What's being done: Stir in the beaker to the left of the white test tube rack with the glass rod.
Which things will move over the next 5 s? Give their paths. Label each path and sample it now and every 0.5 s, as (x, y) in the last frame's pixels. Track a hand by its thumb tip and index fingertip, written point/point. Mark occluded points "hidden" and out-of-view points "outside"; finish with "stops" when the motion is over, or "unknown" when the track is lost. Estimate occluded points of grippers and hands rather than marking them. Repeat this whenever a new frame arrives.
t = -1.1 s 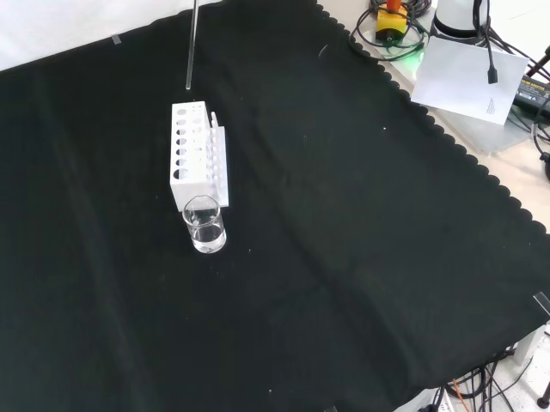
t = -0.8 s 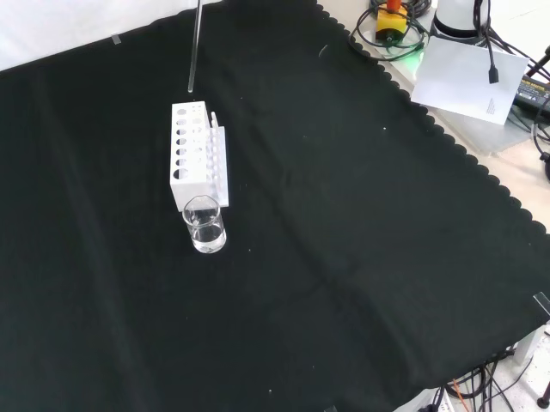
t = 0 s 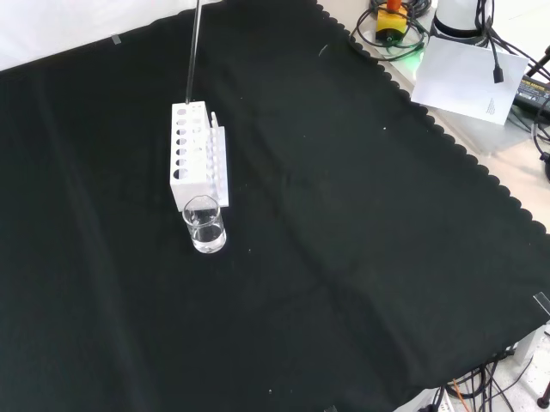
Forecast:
glass rod: (194, 40) (194, 66) (198, 99) (201, 117) (203, 135) (202, 153) (200, 170) (198, 187) (202, 189) (206, 191) (211, 193)
white robot hand: outside (205, 21)/(192, 16) (209, 51)/(197, 49) (210, 70)/(198, 69) (212, 89)/(200, 89) (209, 110)/(198, 111) (206, 131)/(194, 133) (202, 152)/(191, 155) (207, 154)/(195, 158) (211, 156)/(200, 160) (216, 158)/(205, 162)

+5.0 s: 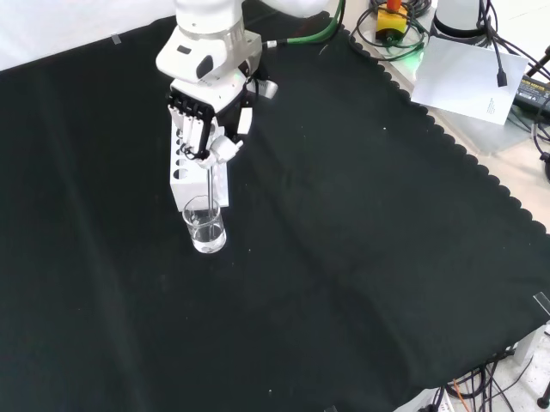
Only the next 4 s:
glass rod: (211, 193) (209, 183) (207, 173) (202, 175) (197, 176) (205, 184) (201, 190) (198, 183) (205, 168)
white robot hand: (216, 158)/(205, 162) (214, 147)/(203, 151) (212, 136)/(201, 139) (206, 137)/(195, 141) (201, 139)/(189, 142) (211, 146)/(200, 150) (205, 154)/(194, 158) (202, 146)/(191, 150) (211, 130)/(199, 133)

